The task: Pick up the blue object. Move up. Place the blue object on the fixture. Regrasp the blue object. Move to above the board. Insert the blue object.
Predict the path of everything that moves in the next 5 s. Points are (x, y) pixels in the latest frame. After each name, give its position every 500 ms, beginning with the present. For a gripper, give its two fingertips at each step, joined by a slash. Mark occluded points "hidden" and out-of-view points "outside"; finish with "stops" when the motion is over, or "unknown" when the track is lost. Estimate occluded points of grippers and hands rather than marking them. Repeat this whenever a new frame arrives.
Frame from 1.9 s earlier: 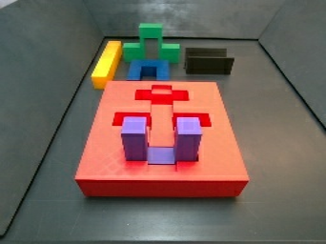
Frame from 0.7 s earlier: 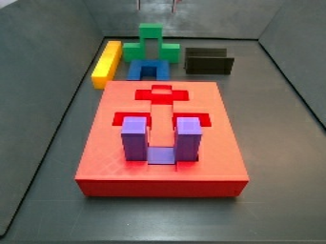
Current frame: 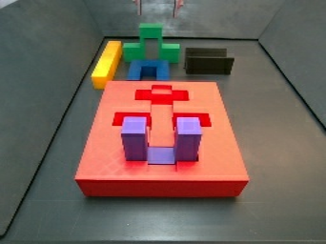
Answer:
blue U-shaped block: (148, 73) (148, 73) (148, 73) (148, 73) (148, 73) (148, 73) (148, 73) (147, 73) (146, 73) (145, 66) (151, 53)
gripper: (173, 16)/(140, 13) (176, 25)/(142, 23) (183, 48)/(148, 48) (184, 75)/(149, 75) (183, 76)/(149, 76) (181, 80)/(148, 80) (171, 81)/(156, 81) (169, 80)/(154, 80) (167, 80)/(152, 80) (168, 78)/(152, 77) (171, 60)/(155, 60)

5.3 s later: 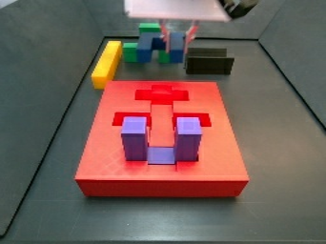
blue U-shaped block: (160, 47) (181, 48) (200, 47) (217, 40) (226, 30) (232, 24) (230, 26) (223, 32) (216, 41) (213, 45) (212, 48)
gripper: (186, 50)/(169, 50) (207, 49)/(189, 48) (228, 47)/(209, 47) (247, 33)/(227, 35) (257, 16)/(237, 18) (263, 8)/(245, 10) (260, 9)/(243, 11) (248, 20)/(232, 22) (241, 30)/(225, 31) (237, 39)/(222, 40) (236, 40)/(221, 41)

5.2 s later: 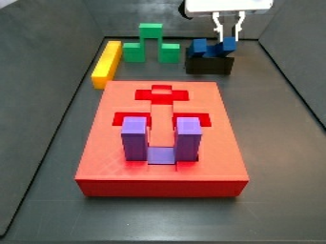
blue U-shaped block: (211, 49) (211, 51) (211, 51) (211, 51) (211, 51) (211, 51) (211, 51) (211, 51) (211, 51) (218, 50) (219, 48)
gripper: (236, 41)/(221, 42) (250, 34)/(216, 37) (267, 13)/(229, 13) (273, 12)/(234, 10) (278, 13)/(237, 14) (277, 17)/(236, 19) (263, 29)/(227, 33) (255, 37)/(221, 41) (251, 47)/(218, 50) (240, 49)/(225, 50) (241, 45)/(226, 47)

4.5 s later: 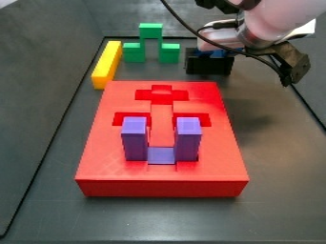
blue U-shaped block: (218, 50) (219, 48) (221, 45) (222, 42) hidden hidden hidden hidden hidden (153, 4) (181, 19)
gripper: (240, 49)/(225, 50) (241, 45)/(226, 47) (241, 45)/(226, 47) (243, 41)/(228, 42) outside outside outside outside outside outside outside

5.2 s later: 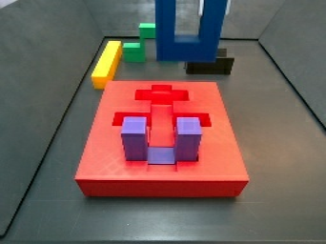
blue U-shaped block: (190, 26) (174, 52) (171, 59) (170, 64) (163, 66) (157, 67) (158, 71) (162, 74) (160, 76) (158, 82) (161, 89)
gripper: (224, 11)/(200, 11) (207, 35)/(184, 38) (204, 47)/(181, 49) (204, 48)/(181, 51) (190, 49)/(168, 52) (189, 52)/(166, 54) (189, 57)/(167, 59) (194, 61)/(173, 63) (187, 62)/(166, 64) (188, 74)/(168, 76) (190, 83)/(170, 84)

